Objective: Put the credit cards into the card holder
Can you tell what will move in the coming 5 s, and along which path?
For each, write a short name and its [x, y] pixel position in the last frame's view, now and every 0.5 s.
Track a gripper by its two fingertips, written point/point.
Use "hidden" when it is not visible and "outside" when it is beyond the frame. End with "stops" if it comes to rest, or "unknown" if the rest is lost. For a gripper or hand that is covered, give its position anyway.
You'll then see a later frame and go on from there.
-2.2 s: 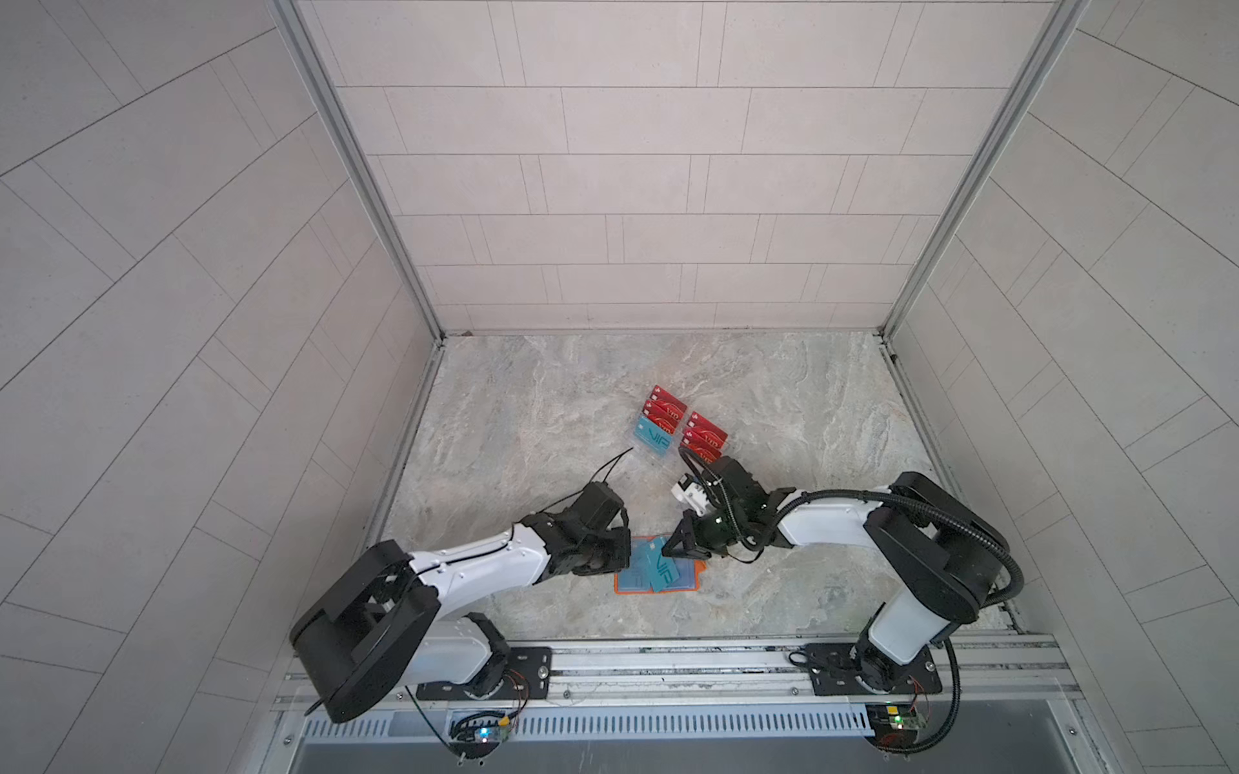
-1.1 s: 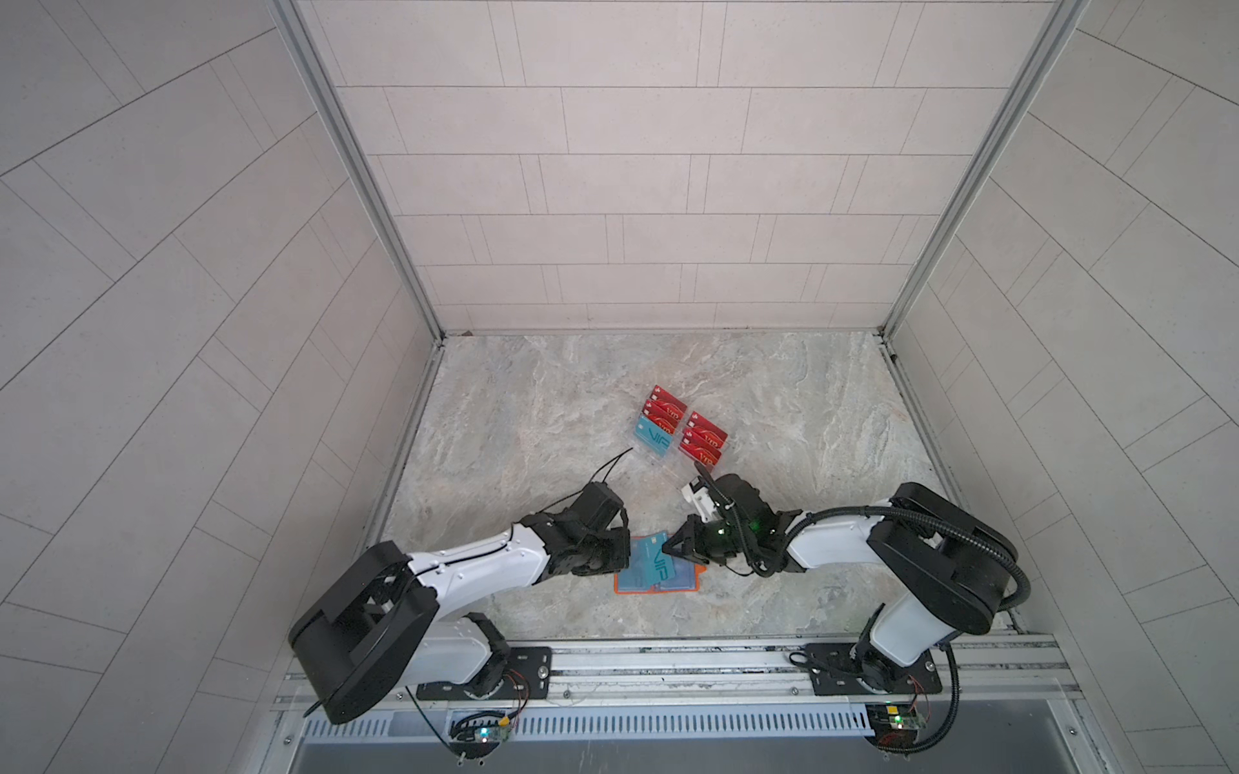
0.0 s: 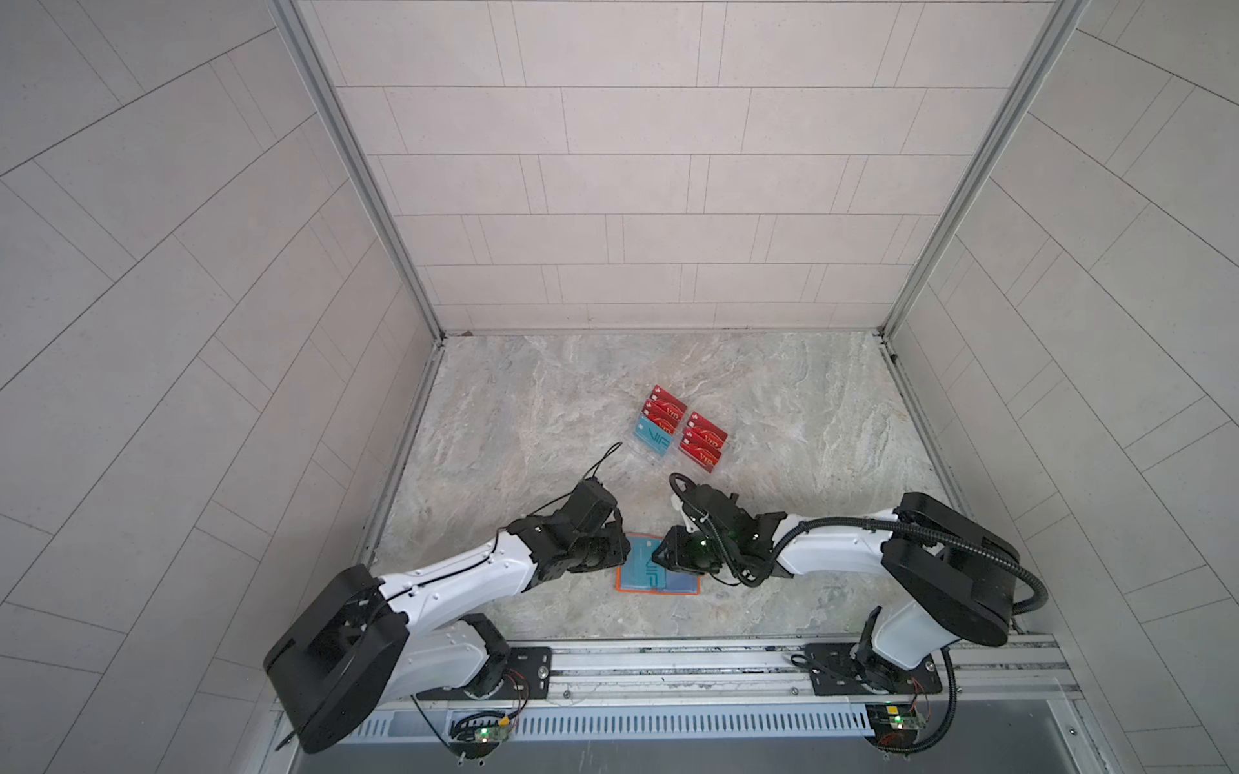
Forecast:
left gripper: [623, 561]/[629, 548] [623, 562]/[629, 549] [623, 565]/[629, 553] [622, 566]/[628, 553] [621, 564]/[627, 550] [620, 555]/[626, 540] [626, 549]/[631, 533] [619, 555]/[625, 540] [631, 560]/[640, 545] [652, 561]/[665, 549] [656, 563]/[670, 554]
right gripper: [652, 555]/[664, 567] [646, 558]/[660, 569] [638, 560]/[652, 571] [635, 562]/[649, 573] [642, 551]/[656, 563] [665, 519]/[679, 534] [681, 468]/[694, 483] [655, 423]/[669, 440] [662, 459]/[676, 472] [672, 532]/[686, 544] [674, 555]/[687, 565]

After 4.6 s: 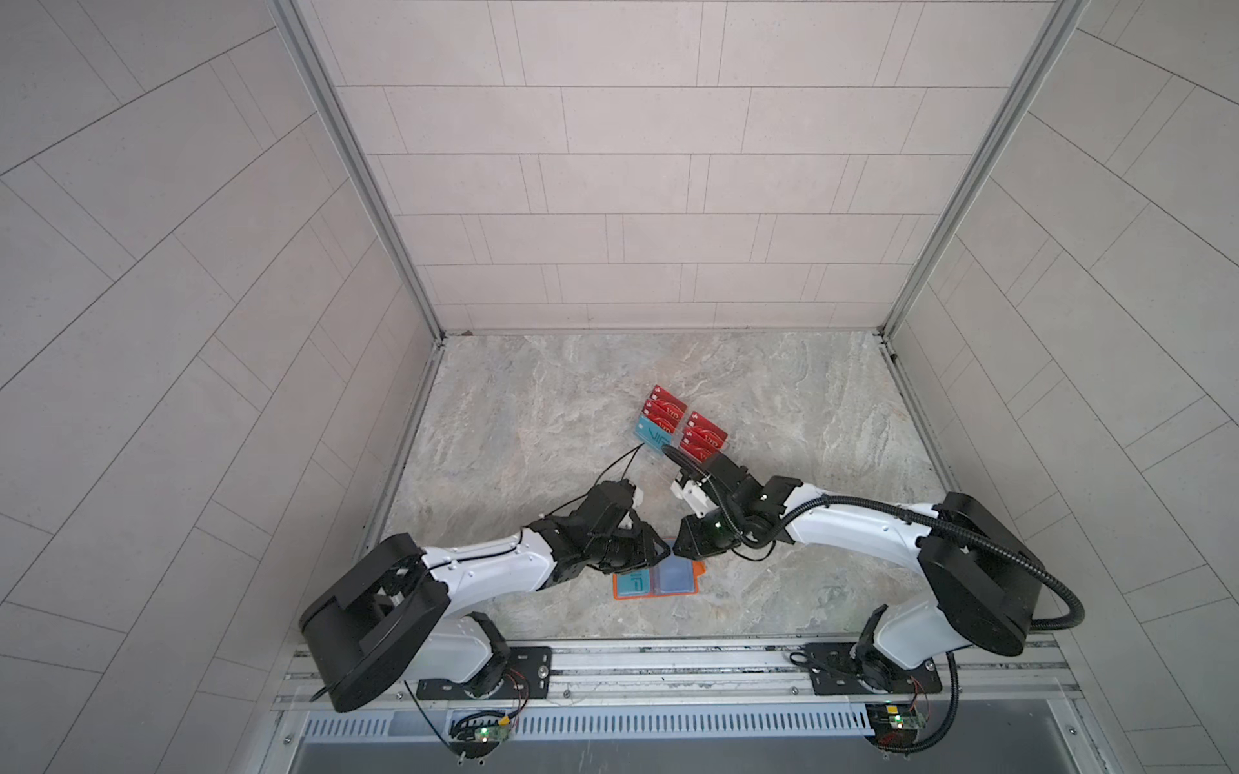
left gripper: [656, 561]/[670, 550] [656, 563]/[670, 555] [658, 564]/[672, 555] [655, 567]/[676, 557] [652, 570]/[675, 559] [651, 568]/[671, 556] [649, 569]/[667, 557] [648, 568]/[671, 553] [640, 560]/[667, 543] [619, 563]/[640, 548] [612, 567]/[629, 554]
right gripper: [674, 548]/[687, 559] [674, 557]/[687, 567] [676, 557]/[689, 567] [676, 557]/[689, 567] [683, 556]/[695, 567] [688, 555]/[699, 567] [683, 554]/[694, 567] [678, 556]/[690, 568] [667, 560]/[681, 571] [649, 568]/[665, 578] [639, 570]/[655, 581]

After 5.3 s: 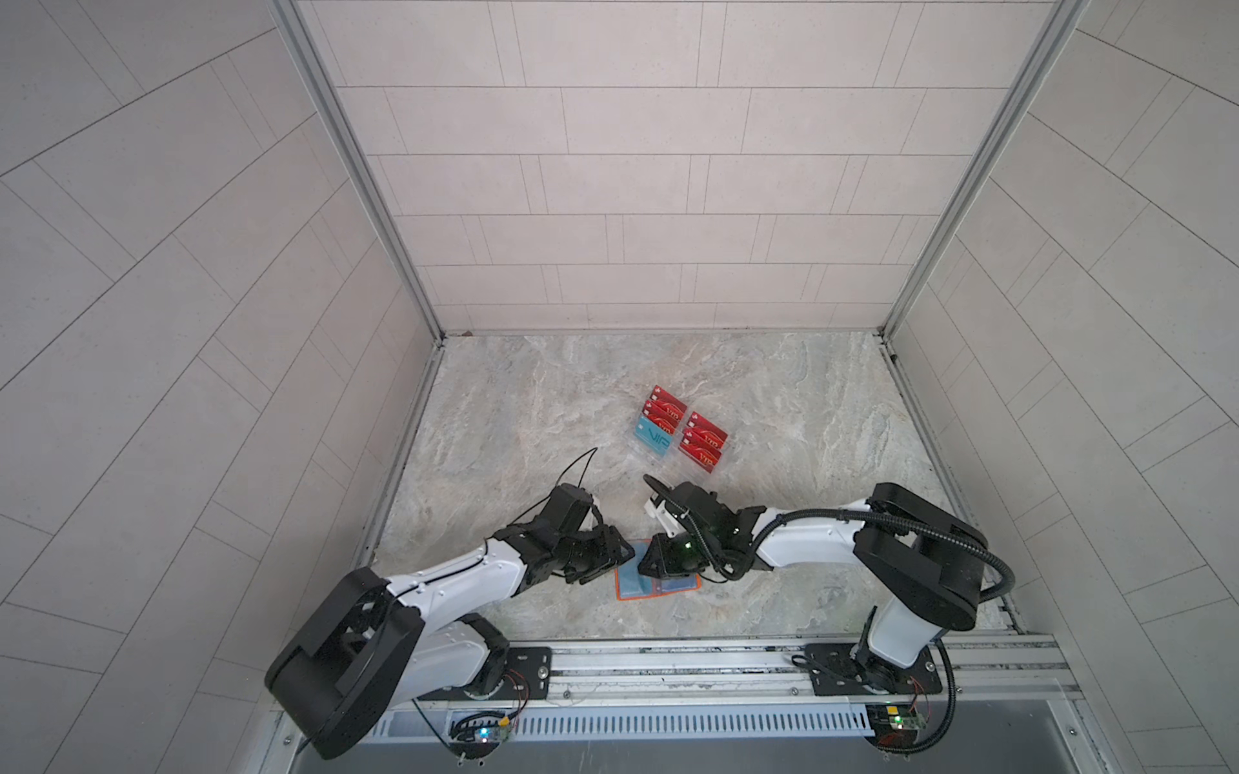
teal credit card: [652, 435] [652, 435] [652, 435] [652, 435] [652, 435] [652, 435] [652, 435] [652, 437] [652, 434] [652, 427] [661, 472]
left gripper: [618, 563]/[635, 551] [618, 553]/[633, 542] [607, 540]/[612, 519] [590, 540]/[584, 505] [598, 541]/[592, 506] [596, 551]/[594, 517] [598, 554]/[594, 517] [600, 555]/[596, 518] [603, 548]/[598, 512] [604, 539]/[600, 503] [616, 548]/[617, 515]
right gripper: [637, 567]/[652, 579] [641, 551]/[658, 565] [657, 485]/[676, 505] [658, 420]/[671, 441] [637, 412]/[650, 432] [633, 412]/[648, 432] [635, 418]/[650, 437] [637, 424]/[649, 439] [643, 426]/[652, 435] [648, 416]/[656, 424] [659, 461]/[665, 468]

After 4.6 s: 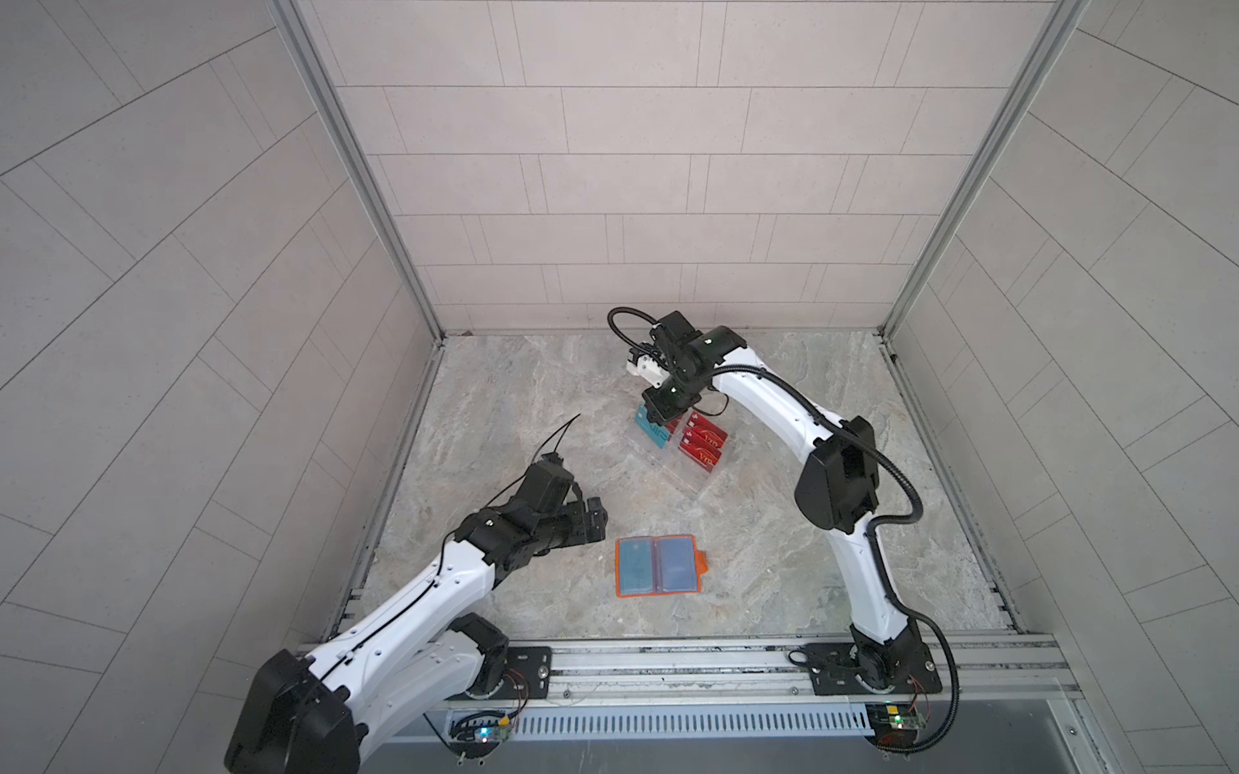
teal credit card: [652, 426] [663, 484] [674, 542] [673, 556] [672, 564] [671, 569] [670, 570] [666, 566] [659, 562] stops
left gripper: [604, 538]/[600, 501] [619, 550]/[621, 519] [634, 563]/[642, 536] [639, 565]/[647, 542] stops
right gripper: [648, 414]/[656, 422] [662, 472]/[668, 479] [675, 530]/[679, 536] [673, 545]/[678, 550] [672, 554]/[678, 558] [671, 559]/[676, 563] [669, 560]/[674, 565] [665, 557]/[671, 562] [661, 554]/[667, 558] stops

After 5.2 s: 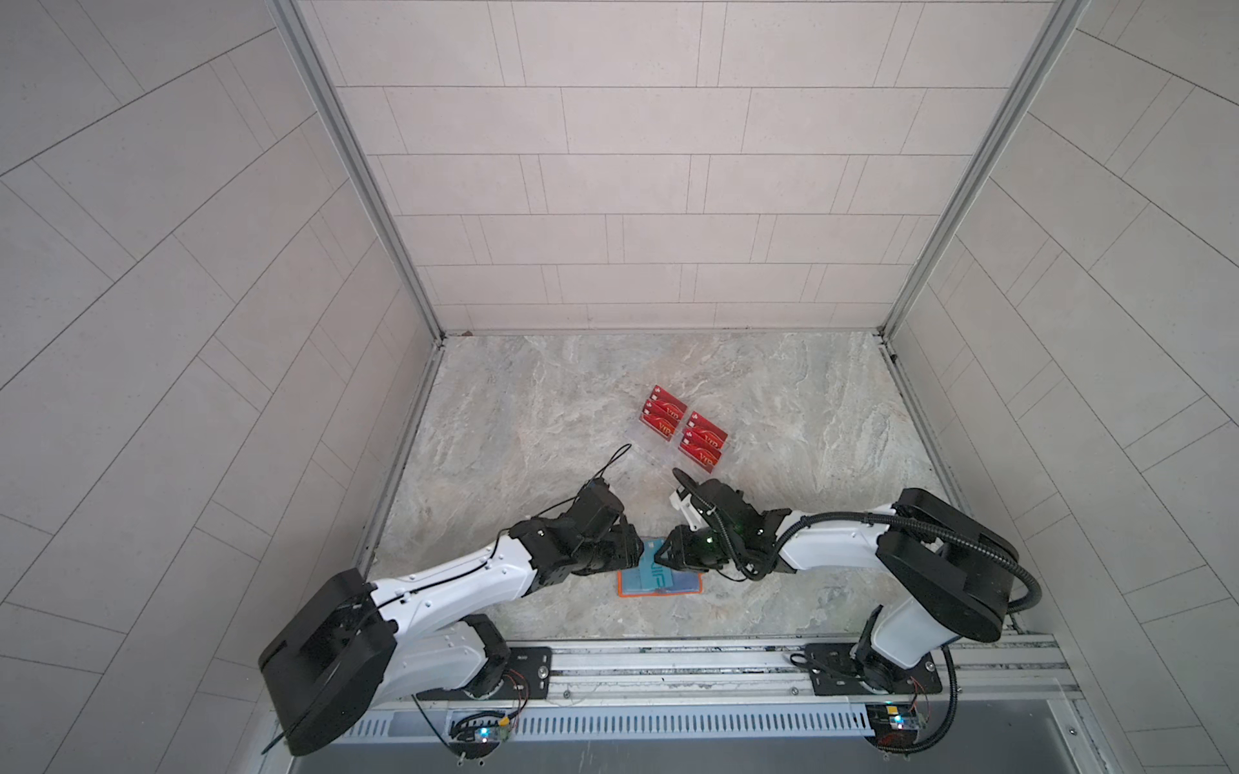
left gripper: [637, 563]/[645, 546] [627, 571]/[635, 553] [631, 569]/[639, 551] [631, 567]/[641, 551] [633, 565]/[643, 550] [631, 557]/[641, 539] [629, 550]/[639, 529] [633, 548]/[643, 526] [655, 564]/[669, 551] [661, 567]/[674, 555] [660, 568]/[678, 555]
right gripper: [654, 557]/[664, 565] [648, 559]/[664, 571] [647, 567]/[662, 577] [633, 569]/[650, 582] [633, 573]/[648, 586] [643, 558]/[659, 573] [654, 542]/[669, 560] [664, 536]/[680, 554] [674, 560]/[690, 573] stops

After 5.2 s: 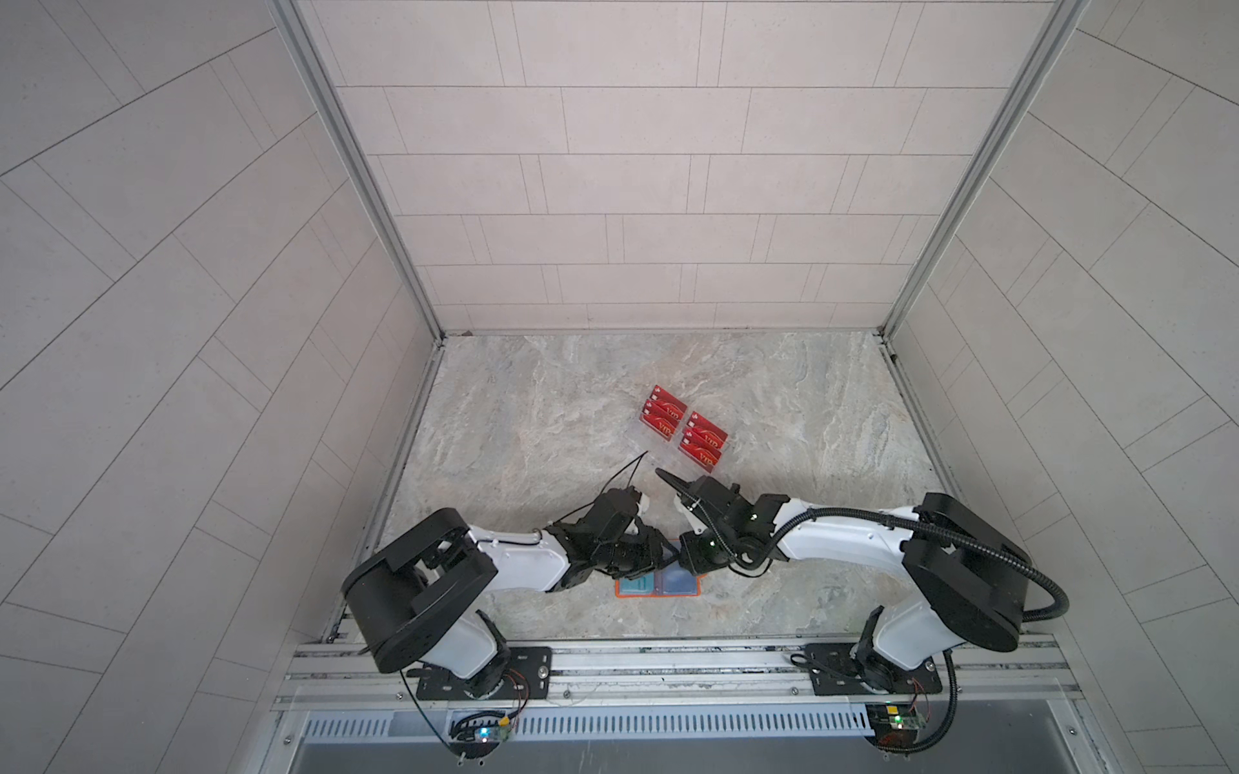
left gripper: [658, 569]/[679, 555] [658, 571]/[681, 557] [656, 569]/[676, 557] [652, 571]/[672, 559] [652, 571]/[672, 561] [651, 572]/[675, 559] [642, 568]/[670, 550] [624, 555]/[645, 536] [619, 552]/[636, 534] [622, 556]/[637, 540] [625, 560]/[639, 546]
right gripper: [678, 561]/[691, 573] [679, 561]/[693, 573] [683, 550]/[699, 565] [693, 551]/[705, 565] [686, 554]/[699, 569] [680, 558]/[692, 572] [671, 563]/[684, 572] [655, 562]/[671, 571] [647, 553]/[665, 564] [644, 540]/[664, 553] [641, 527]/[662, 542]

